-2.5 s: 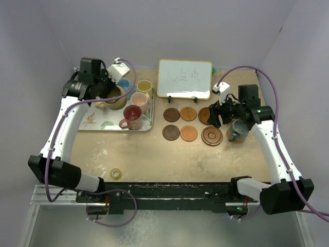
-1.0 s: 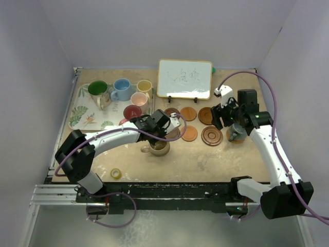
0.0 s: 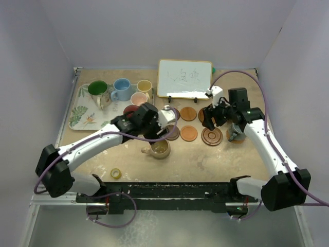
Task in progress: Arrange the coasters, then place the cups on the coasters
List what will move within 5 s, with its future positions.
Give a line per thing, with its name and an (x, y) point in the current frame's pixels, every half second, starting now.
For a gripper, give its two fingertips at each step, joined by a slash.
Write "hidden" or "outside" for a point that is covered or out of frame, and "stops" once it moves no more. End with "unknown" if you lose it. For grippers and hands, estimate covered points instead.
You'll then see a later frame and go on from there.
tan mug: (158, 149) (158, 149) (158, 149) (159, 149) (161, 150) (168, 146) (190, 129) (204, 116) (207, 112) (211, 110) (213, 110)
robot's left gripper: (152, 126)/(159, 138) (114, 99)/(127, 106) (98, 96)/(113, 101) (100, 97)/(115, 101) (100, 97)/(115, 101) (99, 97)/(114, 101) (98, 95)/(115, 101) (97, 94)/(114, 100) (98, 96)/(115, 102) stops
robot's right gripper: (202, 124)/(212, 116) (169, 133)/(176, 123) (162, 143)/(167, 134) (164, 145)/(166, 139) (165, 142)/(166, 140) (169, 140)/(170, 139) (191, 116)/(192, 114) (212, 109)/(212, 107) (212, 103)/(213, 102) stops

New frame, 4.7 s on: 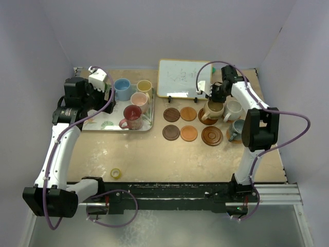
robot's left gripper: (99, 96)/(116, 102) (100, 96)/(116, 103) (100, 97)/(116, 103) (100, 97)/(116, 104) (100, 97)/(116, 104) (100, 97)/(116, 104) (100, 97)/(116, 104) (100, 97)/(116, 104) (98, 95)/(114, 102) (98, 93)/(114, 100) (105, 90)/(120, 96)
robot's right gripper: (213, 101)/(213, 100) (212, 101)/(212, 100) (211, 102)/(211, 101) (209, 102)/(209, 101) (209, 102)/(209, 101) (209, 103)/(209, 101) (208, 103)/(208, 101) (209, 105)/(209, 99) (212, 94)/(218, 80) (215, 106)/(230, 93) (211, 117)/(226, 107)

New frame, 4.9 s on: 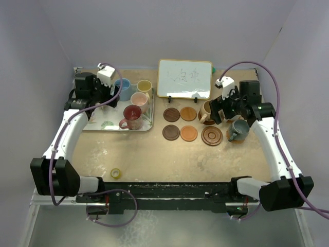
pink mug: (139, 102) (139, 102) (139, 102) (139, 102) (139, 102) (139, 102) (139, 102) (139, 102) (134, 97) (129, 90) (141, 98)
robot's left gripper: (104, 91)/(119, 98) (109, 85)/(124, 92) (113, 80)/(127, 86) (124, 82)/(135, 87) (131, 91)/(140, 98) (135, 92)/(141, 97) (137, 97)/(140, 99) (136, 97)/(137, 98) (130, 88)/(131, 89) (125, 80)/(126, 81) (134, 82)/(135, 83)

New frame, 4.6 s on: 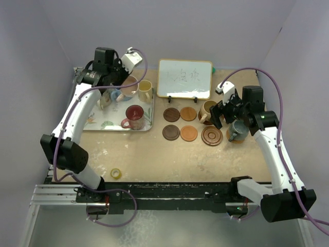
pink mug: (128, 87) (147, 102) (159, 133) (160, 144) (161, 147) (161, 148) (161, 148) (161, 148) (161, 148) (161, 148) (163, 149)
robot's left gripper: (125, 78)/(126, 79) (141, 88)/(142, 89) (156, 126)/(157, 126) (158, 138)/(158, 139) (158, 140)/(159, 141) (158, 139)/(161, 143) (144, 115)/(153, 125) (108, 96)/(123, 102) (105, 95)/(120, 101) (103, 95)/(119, 101) (102, 96)/(117, 102)
robot's right gripper: (210, 119)/(224, 107) (210, 119)/(225, 107) (211, 119)/(226, 107) (212, 118)/(228, 107) (212, 119)/(227, 108) (210, 119)/(224, 108) (195, 127)/(205, 114) (174, 133)/(180, 120) (163, 141)/(166, 131) (162, 143)/(164, 138) (164, 142)/(164, 141)

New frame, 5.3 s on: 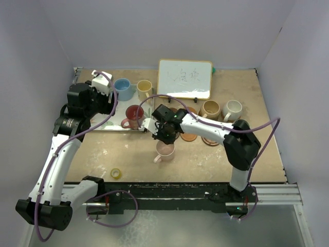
pink mug: (165, 151) (186, 138) (212, 131) (216, 130) stops
robot's left gripper: (102, 95)/(117, 102) (102, 95)/(117, 102) (101, 95)/(117, 102) (101, 95)/(117, 102) (101, 95)/(117, 102) (101, 95)/(117, 102) (101, 95)/(117, 102) (101, 95)/(117, 102) (101, 95)/(116, 102) (106, 96)/(120, 103) (106, 80)/(119, 86)
robot's right gripper: (166, 143)/(166, 142) (187, 130)/(188, 128) (215, 124)/(216, 123) (218, 124)/(218, 123) (216, 124)/(216, 123) (215, 125)/(216, 123) (214, 126)/(215, 124) (214, 127)/(215, 123) (215, 122)/(217, 114) (215, 115)/(222, 107) (214, 121)/(221, 114)

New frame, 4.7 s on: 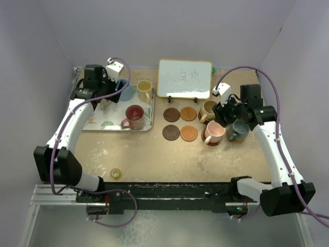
light blue mug: (122, 90) (122, 90) (122, 90) (122, 90) (124, 90) (125, 92) (122, 86) (120, 82) (134, 107) (149, 132) (157, 146)
robot's left gripper: (107, 88)/(120, 94) (108, 76)/(120, 82) (116, 78)/(123, 82) (119, 83)/(122, 85) (121, 84)/(122, 85) (121, 85)/(122, 86) (115, 72)/(117, 73) (114, 73)/(115, 74) (131, 100)/(133, 101) (148, 127)/(149, 129) (155, 136)/(156, 138)

